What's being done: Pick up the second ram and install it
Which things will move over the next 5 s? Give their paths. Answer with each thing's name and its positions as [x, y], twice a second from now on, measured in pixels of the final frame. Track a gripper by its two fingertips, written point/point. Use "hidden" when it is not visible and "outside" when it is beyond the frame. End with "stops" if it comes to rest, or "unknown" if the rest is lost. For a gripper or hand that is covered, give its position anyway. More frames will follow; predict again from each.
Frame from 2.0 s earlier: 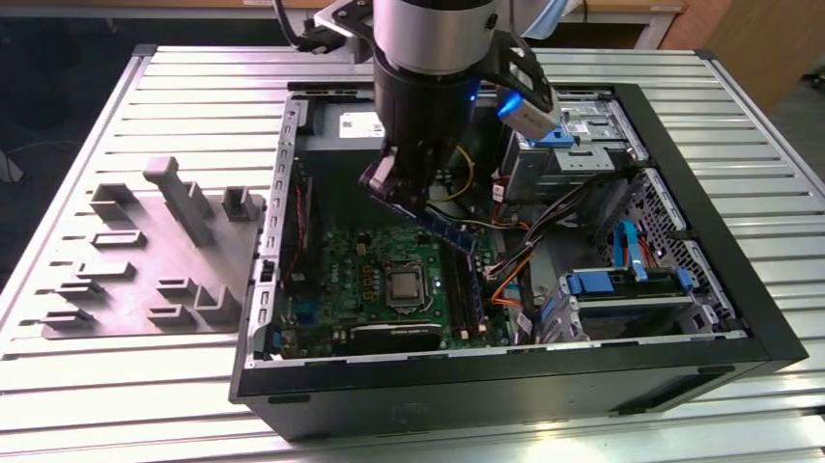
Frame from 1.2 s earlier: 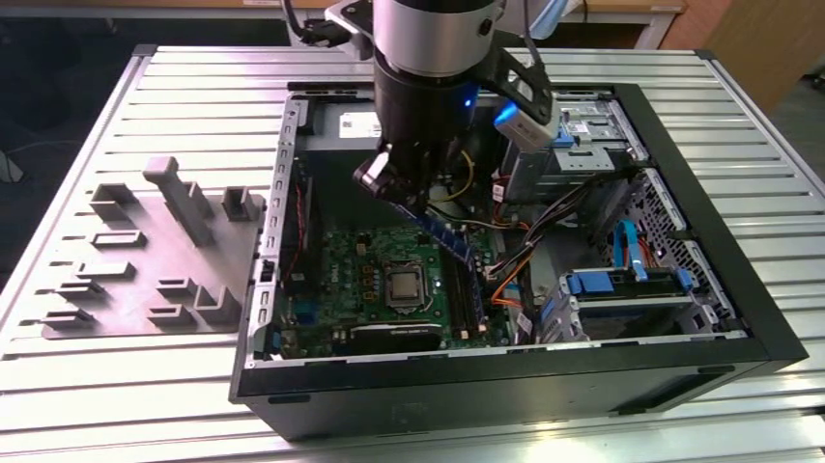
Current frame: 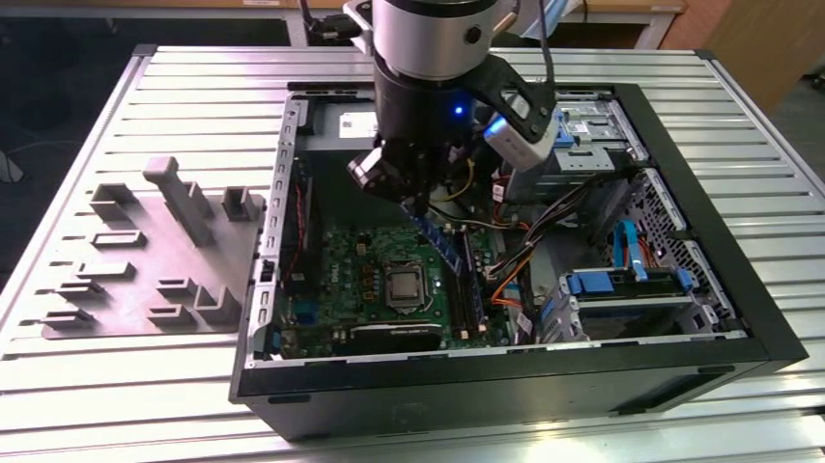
blue RAM stick: [423, 223] [423, 223] [423, 224] [423, 225] [423, 226] [425, 227] [430, 228] [434, 229] [439, 231] [443, 233] [448, 240]
gripper: [412, 212]/[410, 213] [412, 213]/[411, 213] [413, 214]/[412, 214] [414, 215]/[412, 215] [415, 216]/[413, 216] [415, 217]/[414, 217] [415, 217]/[414, 217] [419, 218]/[418, 218] [429, 219]/[427, 219] [437, 221]/[435, 222] [440, 226]/[439, 226]

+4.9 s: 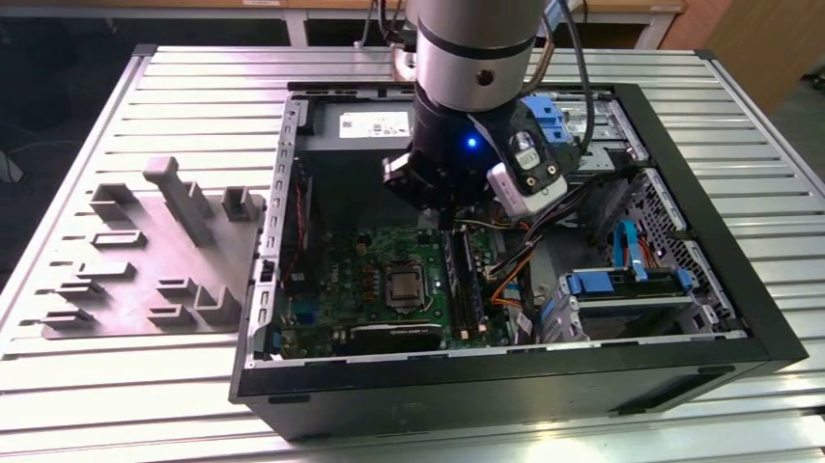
blue RAM stick: [447, 239] [449, 244] [453, 247] [458, 250] [457, 253] [456, 257] [456, 260] [455, 264] [458, 266] stops
gripper: [440, 225]/[438, 225] [442, 229]/[440, 229] [445, 232]/[444, 232] [449, 235]/[448, 235] [449, 237]/[448, 237] [448, 241]/[447, 241] [448, 245]/[447, 245] [447, 248]/[446, 248] [450, 250]/[449, 250] [452, 253]/[451, 253] [453, 256]/[451, 256]

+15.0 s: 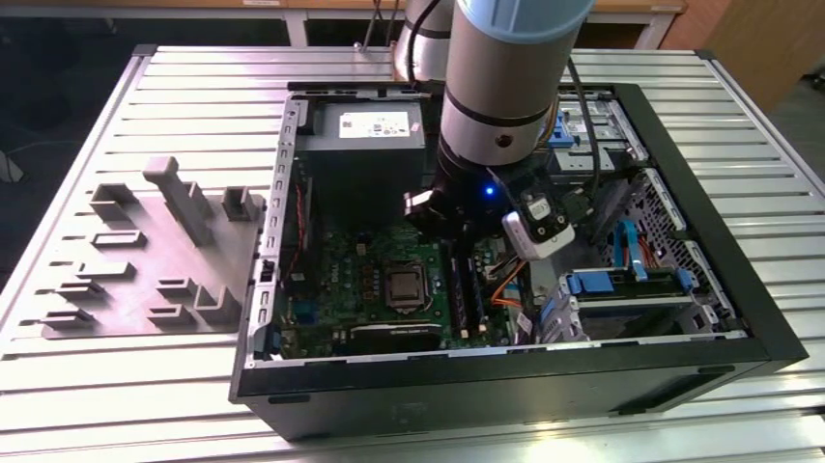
gripper: [462, 253]/[449, 253] [456, 253]/[455, 253] [455, 253]/[455, 253] [455, 253]/[455, 253] [455, 253]/[455, 253] [454, 249]/[454, 249] [454, 245]/[454, 245] [453, 241]/[453, 241] [453, 238]/[452, 238] [452, 233]/[451, 233] [450, 231]/[450, 231]

